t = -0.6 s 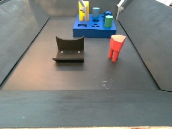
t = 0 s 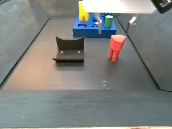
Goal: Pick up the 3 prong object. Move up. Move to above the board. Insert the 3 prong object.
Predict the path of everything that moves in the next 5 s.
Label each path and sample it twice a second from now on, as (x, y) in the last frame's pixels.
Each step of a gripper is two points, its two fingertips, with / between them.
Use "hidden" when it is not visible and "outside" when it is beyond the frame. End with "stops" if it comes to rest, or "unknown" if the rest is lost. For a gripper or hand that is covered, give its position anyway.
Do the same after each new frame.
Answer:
red three-prong object: (116, 47) (116, 47) (116, 47) (116, 47) (117, 46) (116, 45) (116, 39) (116, 30) (115, 19) (114, 6) (107, 1)
gripper: (103, 33)/(127, 34) (108, 39)/(130, 43) (110, 41)/(130, 46) (108, 42)/(128, 48) (112, 42)/(121, 44) (112, 41)/(120, 43) (111, 39)/(120, 41) (113, 26)/(122, 29) (108, 11)/(119, 14) outside outside

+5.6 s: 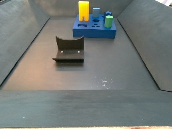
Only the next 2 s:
red three-prong object: hidden hidden hidden (99, 2) (99, 9)
gripper: outside outside outside outside (94, 7)/(100, 6)

